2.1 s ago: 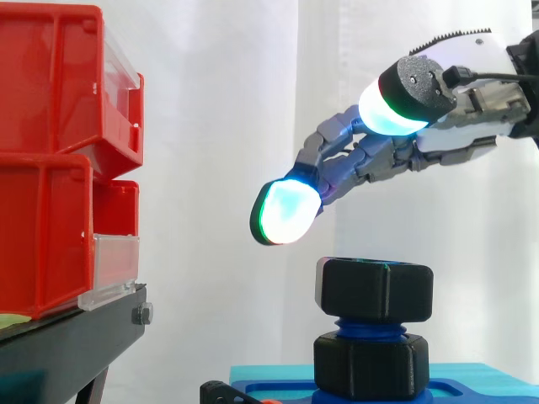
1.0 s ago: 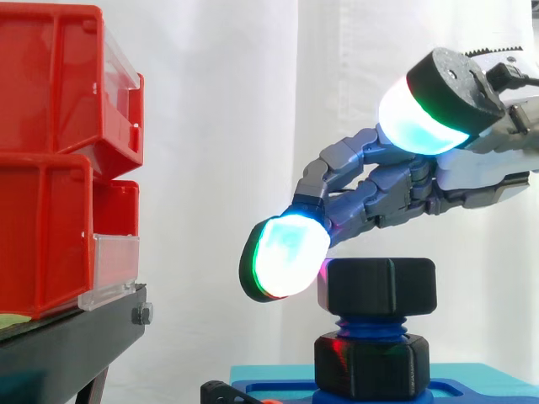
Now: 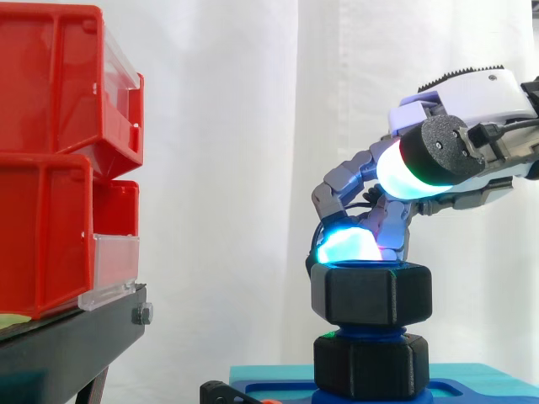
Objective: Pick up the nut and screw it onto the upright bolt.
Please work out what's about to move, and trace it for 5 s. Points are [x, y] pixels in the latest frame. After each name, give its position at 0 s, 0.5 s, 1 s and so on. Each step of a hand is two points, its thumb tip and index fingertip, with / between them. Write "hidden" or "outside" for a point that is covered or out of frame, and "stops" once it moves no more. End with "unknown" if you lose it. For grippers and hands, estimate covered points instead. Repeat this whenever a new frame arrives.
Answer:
five-fingered robot hand: [385, 180]/[356, 295] [378, 130]/[301, 242] [380, 113]/[275, 238] [384, 118]/[261, 258] [387, 143]/[263, 281] [401, 163]/[281, 292] [405, 175]/[316, 301] [399, 164]/[394, 263] [384, 120]/[332, 226] [355, 122]/[242, 233] [363, 158]/[245, 305]

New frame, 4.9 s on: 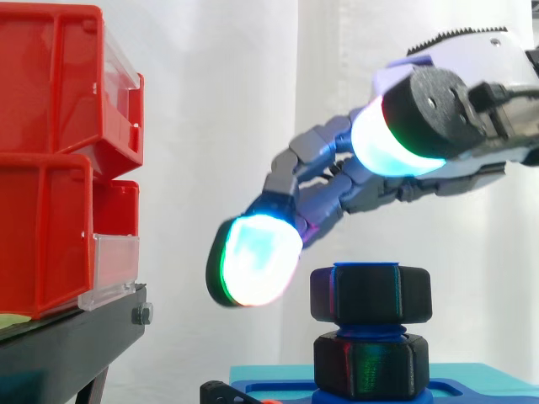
five-fingered robot hand: [361, 154]/[243, 301] [372, 181]/[255, 328] [373, 197]/[278, 328] [368, 189]/[300, 312] [364, 181]/[325, 295] [360, 161]/[351, 272] [355, 102]/[284, 228] [349, 101]/[254, 250] [355, 116]/[262, 274] [360, 125]/[271, 286] [360, 123]/[275, 287]

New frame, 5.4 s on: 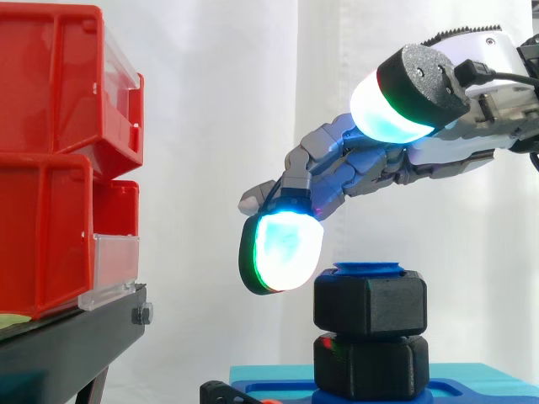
five-fingered robot hand: [360, 122]/[278, 288] [362, 128]/[280, 289] [367, 158]/[293, 307] [374, 176]/[339, 295] [373, 157]/[329, 272] [369, 144]/[266, 264] [374, 149]/[250, 281] [378, 154]/[248, 298] [379, 160]/[259, 304] [384, 172]/[283, 312] [388, 179]/[326, 297]

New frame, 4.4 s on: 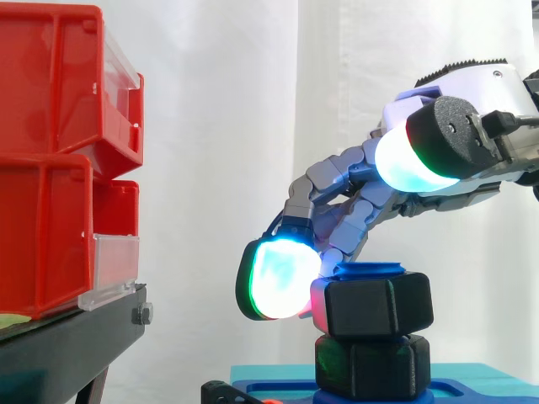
five-fingered robot hand: [383, 171]/[275, 315] [387, 178]/[317, 300] [391, 184]/[360, 285] [385, 173]/[369, 268] [375, 132]/[264, 237] [398, 176]/[267, 296] [395, 168]/[266, 296] [398, 173]/[279, 302] [392, 181]/[311, 305] [390, 189]/[354, 290] [392, 170]/[327, 267]

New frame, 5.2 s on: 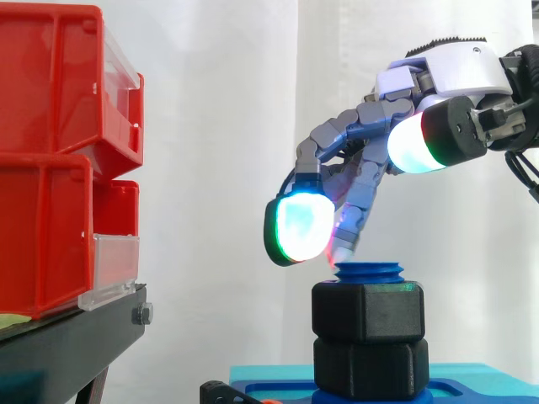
five-fingered robot hand: [393, 155]/[296, 258] [400, 167]/[275, 272] [406, 184]/[267, 290] [410, 202]/[281, 307] [404, 204]/[313, 307] [398, 200]/[331, 309] [391, 180]/[299, 291] [387, 160]/[258, 268] [392, 171]/[273, 284] [394, 178]/[293, 296] [393, 181]/[305, 298]

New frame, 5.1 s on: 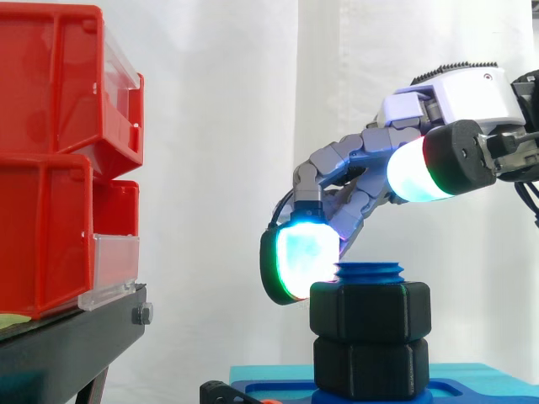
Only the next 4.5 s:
five-fingered robot hand: [393, 182]/[307, 298] [392, 187]/[364, 296] [390, 190]/[347, 305] [382, 146]/[264, 243] [385, 137]/[225, 253] [398, 157]/[237, 283] [403, 164]/[251, 295] [406, 175]/[279, 309] [405, 189]/[304, 313] [401, 198]/[326, 316]

